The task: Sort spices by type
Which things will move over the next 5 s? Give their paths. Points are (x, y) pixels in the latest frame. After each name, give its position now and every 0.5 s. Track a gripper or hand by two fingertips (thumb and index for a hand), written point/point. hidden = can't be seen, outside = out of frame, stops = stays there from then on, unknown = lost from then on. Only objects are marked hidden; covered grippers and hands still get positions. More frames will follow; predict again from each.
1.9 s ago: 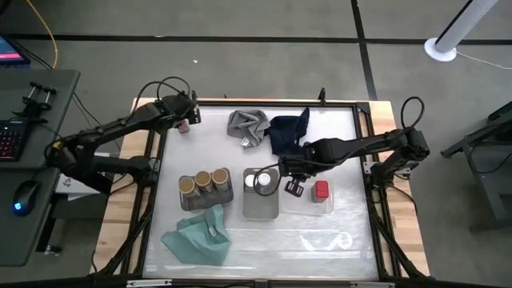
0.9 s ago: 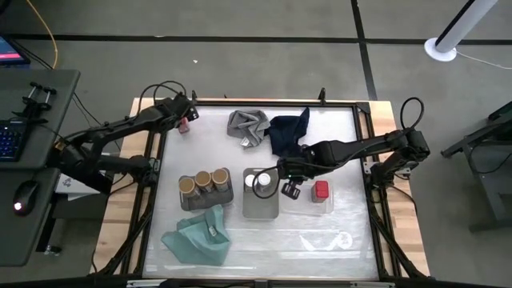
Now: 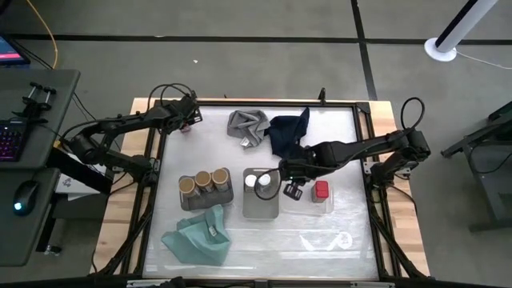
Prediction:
red-lidded spice container: (185, 125) (221, 104) (278, 171) (292, 184) (304, 194) (304, 194) (302, 193) (298, 192) (293, 192) stops
robot's left gripper: (179, 123)/(187, 120) (214, 105)/(221, 105) (275, 162)/(277, 173) (305, 191)/(304, 202) (302, 189)/(301, 200) (301, 188)/(300, 200) (300, 189)/(300, 201) (301, 184)/(302, 198) (292, 169)/(292, 185) (273, 160)/(274, 163) (241, 174)/(241, 174)
robot's right gripper: (293, 176)/(293, 176) (325, 158)/(325, 158) (334, 147)/(334, 147) (333, 150)/(333, 150) (326, 170)/(326, 170) (328, 199)/(328, 199) (311, 204)/(311, 204) (306, 193)/(306, 193) (305, 192)/(305, 192) (294, 190)/(294, 190) (291, 195)/(291, 188)

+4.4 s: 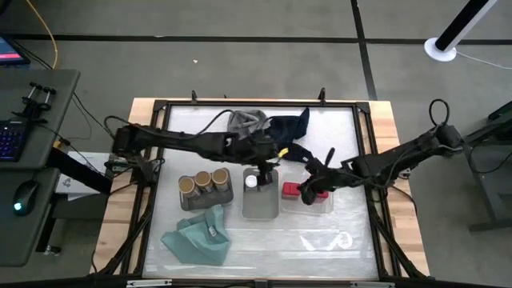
red-lidded spice container: (291, 191) (291, 191) hidden (291, 192) (292, 193) (306, 194) stops
robot's left gripper: (279, 155)/(281, 165) (245, 173)/(245, 173) (238, 178)/(238, 178) (238, 179)/(238, 179) (237, 177)/(237, 177) (239, 169)/(239, 169) (240, 164)/(240, 164) (240, 164)/(240, 164) (240, 168)/(240, 168) (235, 164)/(235, 164) (239, 177)/(239, 177)
robot's right gripper: (297, 188)/(297, 188) (291, 195)/(292, 192) (290, 200)/(290, 181) (292, 197)/(294, 180) (294, 195)/(297, 185) (303, 195)/(313, 190) (304, 191)/(315, 190) (302, 191)/(316, 190) (295, 186)/(305, 182) (293, 187)/(293, 187) (298, 186)/(298, 186)

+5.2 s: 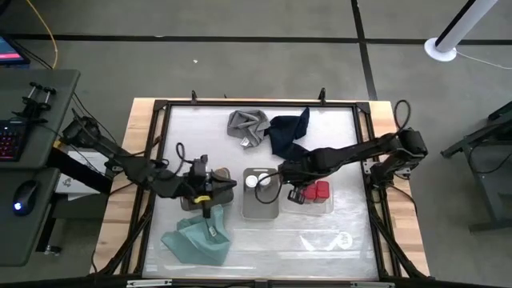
robot's left gripper: (237, 183)/(237, 183) (219, 150)/(219, 150) (203, 144)/(203, 144) (202, 152)/(202, 152) (203, 153)/(203, 153) (203, 154)/(203, 154) (203, 154)/(203, 154) (203, 153)/(203, 153) (195, 149)/(195, 149) stops
robot's right gripper: (296, 182)/(296, 182) (292, 172)/(292, 172) (292, 174)/(292, 174) (307, 173)/(307, 173) (315, 176)/(315, 176) (314, 159)/(314, 159) (315, 164)/(315, 164) (315, 172)/(315, 172) (322, 164)/(322, 164) stops

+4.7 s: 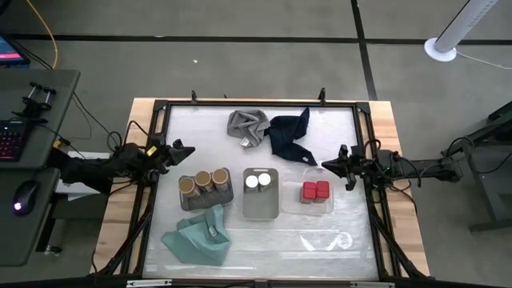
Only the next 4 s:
human hand: outside outside outside outside outside outside (5, 228)/(18, 219) (9, 200)/(21, 183) (8, 202)/(19, 185)
robot's left gripper: (195, 150)/(195, 150) (196, 150)/(196, 150) (201, 157)/(201, 158) stops

